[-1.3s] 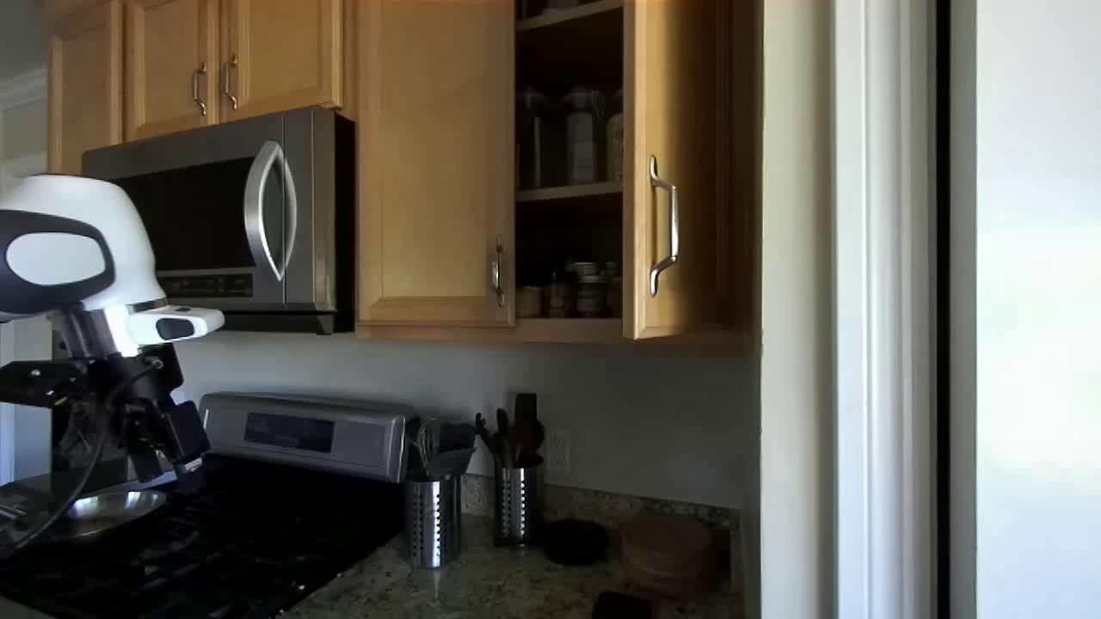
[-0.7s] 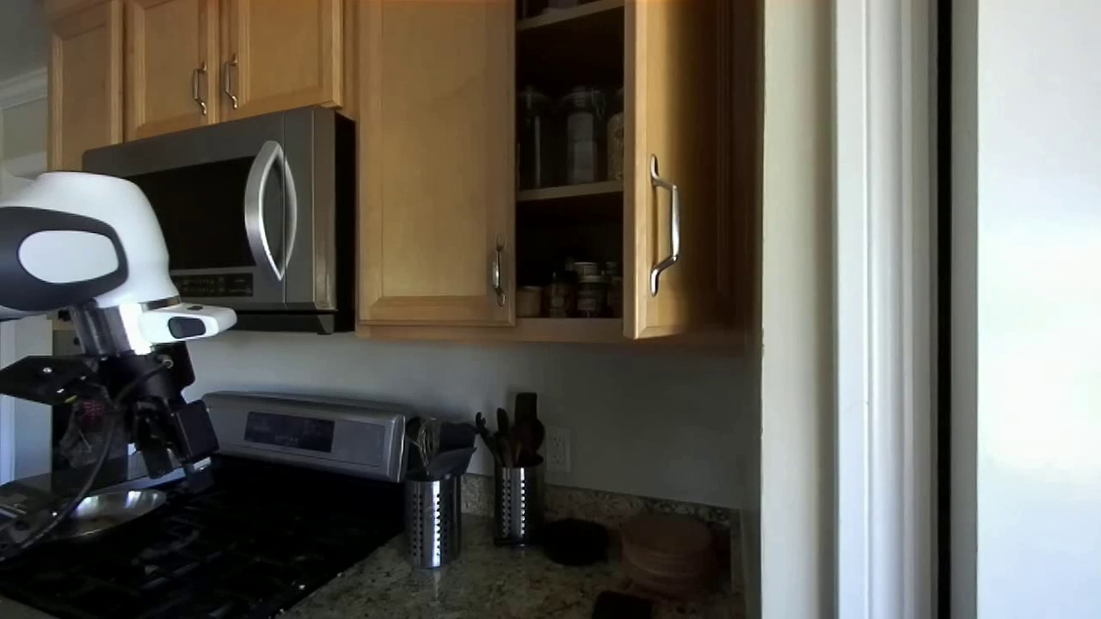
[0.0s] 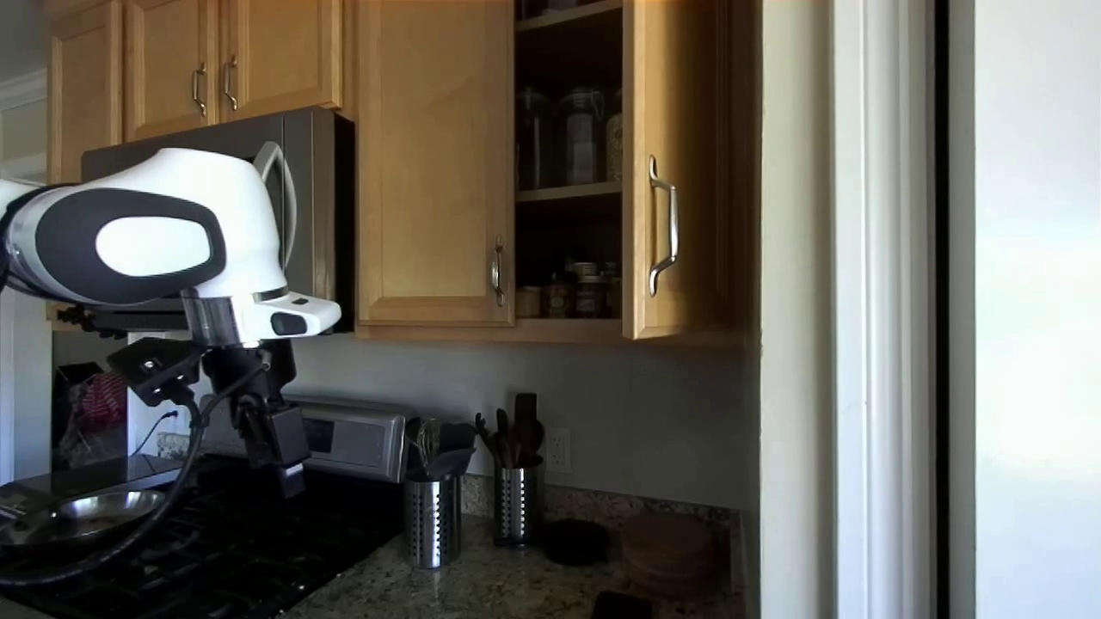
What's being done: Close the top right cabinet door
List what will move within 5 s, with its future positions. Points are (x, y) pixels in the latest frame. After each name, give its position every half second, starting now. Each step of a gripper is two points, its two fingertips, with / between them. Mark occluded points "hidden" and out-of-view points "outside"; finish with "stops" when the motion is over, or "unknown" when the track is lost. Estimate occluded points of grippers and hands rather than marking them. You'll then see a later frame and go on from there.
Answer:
wooden cabinet door with metal handle: (674, 165) (674, 165) (674, 165) (674, 165) (674, 165) (674, 165) (674, 165) (670, 165) (658, 165) (643, 165) (618, 164)
gripper: (290, 490)/(260, 464) (361, 502)/(322, 483) (366, 501)/(327, 483) (436, 490)/(394, 474) (528, 443)/(482, 432) (593, 344)/(540, 351) (632, 296)/(571, 311) (674, 338)/(605, 342) (666, 320)/(598, 325) (588, 317)/(526, 323) (502, 315)/(444, 310)

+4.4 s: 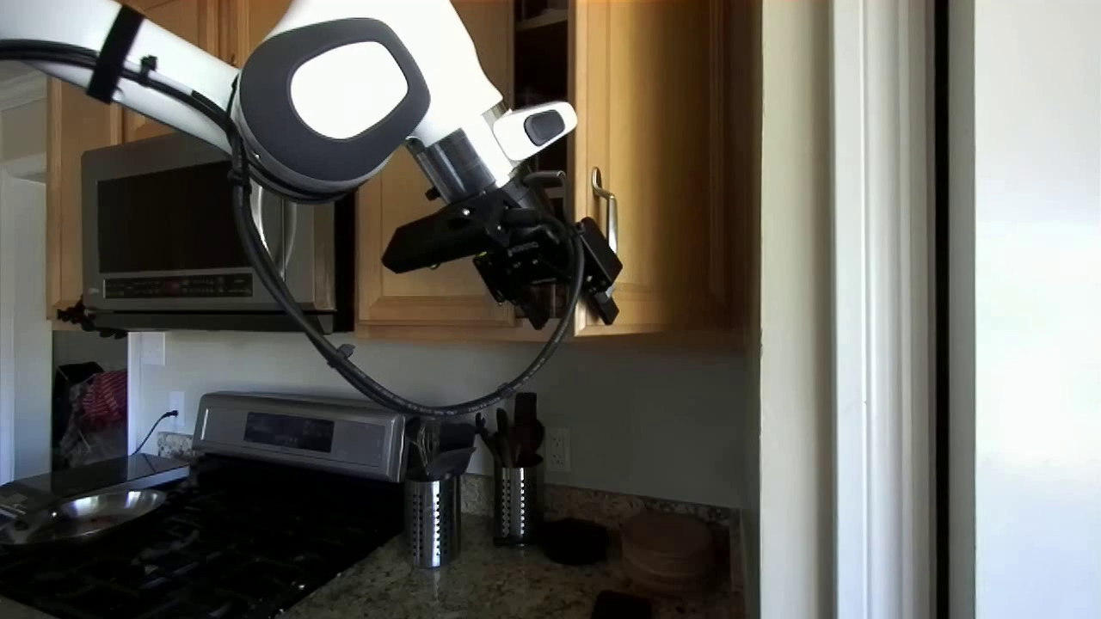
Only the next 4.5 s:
wooden cabinet door with metal handle: (649, 165) (623, 164) (614, 163) (613, 163) (612, 163) (615, 163) stops
gripper: (609, 319)/(544, 325) (519, 314)/(460, 312) (459, 329)/(401, 317) (496, 346)/(451, 337) (520, 319)/(504, 314) (533, 290)/(531, 289) (528, 287)/(525, 286) (531, 291)/(528, 290) (549, 352)/(534, 348) (555, 434)/(513, 427)

